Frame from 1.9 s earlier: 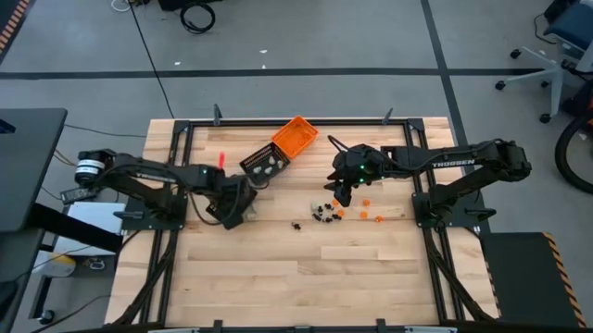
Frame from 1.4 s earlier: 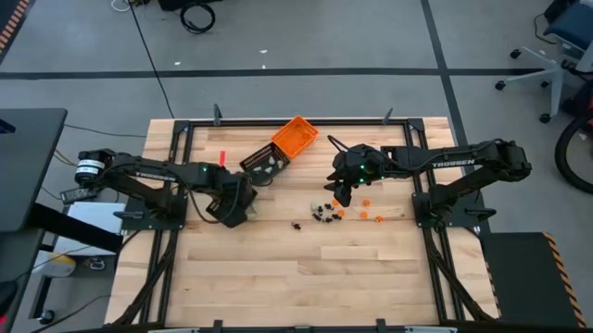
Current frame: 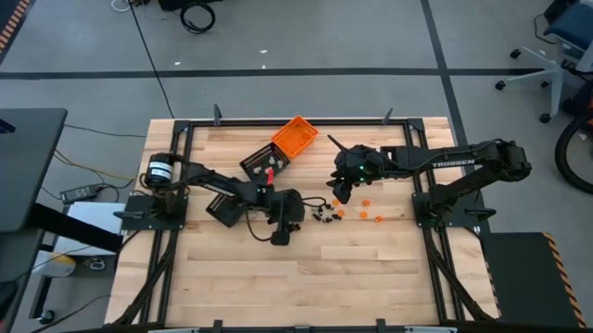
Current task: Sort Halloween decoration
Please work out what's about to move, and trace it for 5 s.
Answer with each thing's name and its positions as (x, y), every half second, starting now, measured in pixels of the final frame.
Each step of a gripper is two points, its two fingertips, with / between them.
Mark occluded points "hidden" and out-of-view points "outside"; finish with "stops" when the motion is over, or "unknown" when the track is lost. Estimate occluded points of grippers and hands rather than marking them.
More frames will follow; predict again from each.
robot's left gripper: (300, 222)/(299, 230) (298, 226)/(298, 227) (286, 224)/(286, 224) (251, 209)/(251, 209) (236, 201)/(236, 201) (239, 195)/(240, 203) (260, 194)/(262, 202) (256, 211)/(256, 221) (254, 214)/(253, 223) (255, 218)/(255, 219) (266, 217)/(266, 217)

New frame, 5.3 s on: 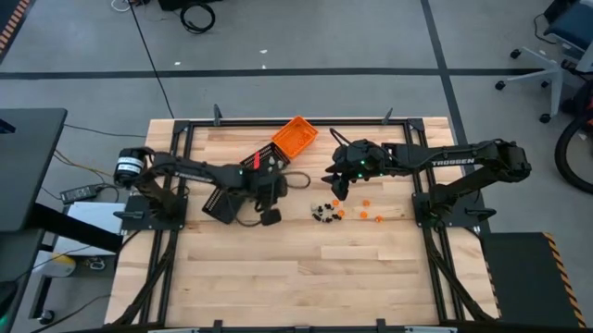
robot's left gripper: (277, 199)/(277, 199) (279, 173)/(279, 173) (290, 185)/(290, 190) (289, 187)/(288, 196) (286, 192)/(285, 198) (286, 197)/(286, 197) (286, 194)/(286, 194) (286, 193)/(286, 193) (281, 194)/(281, 198) (278, 192)/(276, 200) (274, 196)/(272, 202)

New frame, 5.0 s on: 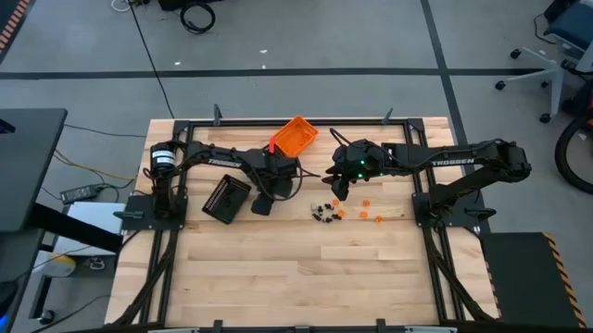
robot's left gripper: (274, 196)/(272, 202) (275, 202)/(275, 203) (275, 201)/(275, 201) (274, 190)/(274, 190) (266, 166)/(266, 166) (267, 163)/(268, 168) (279, 166)/(280, 172) (294, 176)/(294, 182) (301, 194)/(302, 201) (312, 197)/(313, 204) (296, 200)/(297, 207)
robot's right gripper: (323, 180)/(326, 172) (323, 179)/(326, 171) (322, 179)/(326, 171) (322, 179)/(326, 171) (322, 179)/(326, 171) (322, 178)/(326, 170) (322, 179)/(326, 171) (323, 182)/(326, 174) (335, 190)/(339, 182) stops

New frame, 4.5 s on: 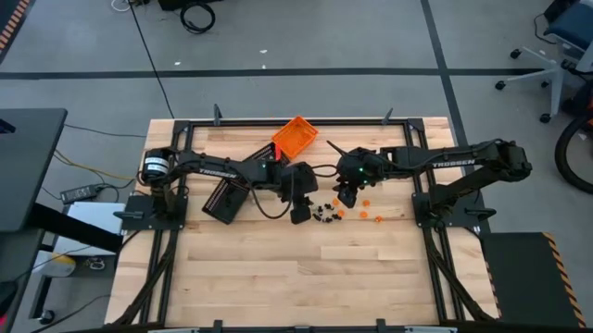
black toy spider: (317, 216) (317, 216) (317, 216) (317, 216) hidden hidden hidden hidden hidden (269, 219) (269, 219)
robot's left gripper: (312, 197)/(313, 204) (296, 200)/(297, 207) (304, 199)/(305, 206) (320, 205)/(320, 212) (321, 220)/(319, 226) (319, 223)/(317, 230) (316, 223)/(315, 226) (313, 220)/(313, 220) (311, 208)/(311, 208) (299, 182)/(299, 182) (294, 169)/(294, 169)
robot's right gripper: (333, 189)/(337, 181) (332, 191)/(336, 183) (328, 189)/(332, 181) (338, 190)/(344, 183) (345, 192)/(350, 186) (343, 192)/(348, 186) (341, 192)/(347, 186) (341, 192)/(347, 186) (343, 191)/(349, 184) (336, 184)/(342, 178) (330, 185)/(335, 178)

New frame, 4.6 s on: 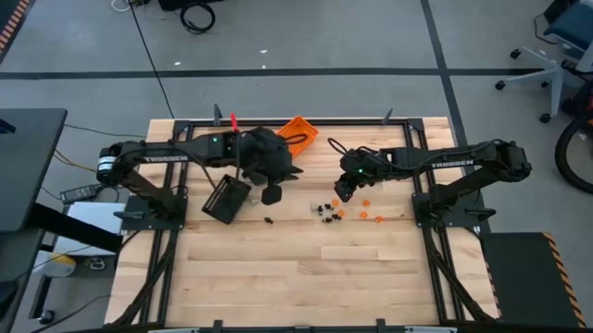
small white toy ghost: (314, 206) (314, 206) (314, 206) (314, 206) (314, 206) (314, 206) (306, 200) (285, 180) (268, 164) hidden hidden
robot's left gripper: (298, 179)/(298, 179) (289, 164)/(289, 164) (287, 167)/(287, 167) (272, 184)/(272, 184) (261, 177)/(261, 177) (260, 178)/(260, 178) (248, 183)/(248, 183) (238, 186)/(238, 186) stops
robot's right gripper: (336, 183)/(341, 177) (329, 188)/(333, 180) (321, 199)/(323, 190) (316, 209)/(317, 198) (312, 213)/(311, 199) (313, 212)/(312, 203) (307, 211)/(306, 202) (281, 181)/(282, 172) (264, 162)/(266, 154) (260, 165)/(263, 152) (268, 189)/(267, 176)

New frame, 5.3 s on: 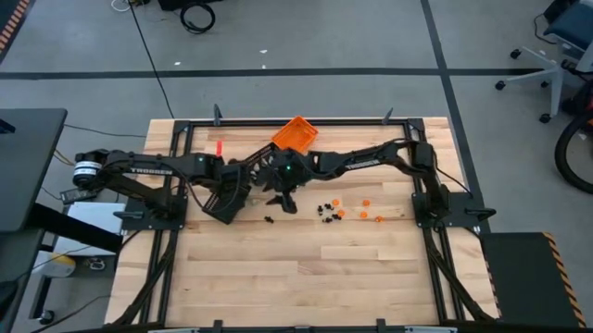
small white toy ghost: (254, 201) (254, 201) (254, 201) (254, 201) (254, 201) (254, 202) (255, 203) (255, 191) (256, 175) (259, 174) (260, 179)
robot's left gripper: (234, 188)/(234, 188) (238, 174)/(238, 174) (232, 161)/(232, 161) (231, 160)/(231, 160) (231, 160)/(231, 160) (232, 160)/(232, 160) (231, 160)/(231, 160) (232, 160)/(232, 160) (233, 159)/(233, 159) (235, 158)/(235, 158) (241, 154)/(241, 154)
robot's right gripper: (265, 204)/(263, 192) (257, 205)/(256, 192) (252, 210)/(253, 198) (252, 205)/(253, 194) (253, 212)/(254, 201) (254, 209)/(254, 205) (256, 206)/(256, 203) (258, 193)/(258, 190) (264, 170)/(265, 167) (265, 172)/(266, 167) (264, 197)/(264, 191)

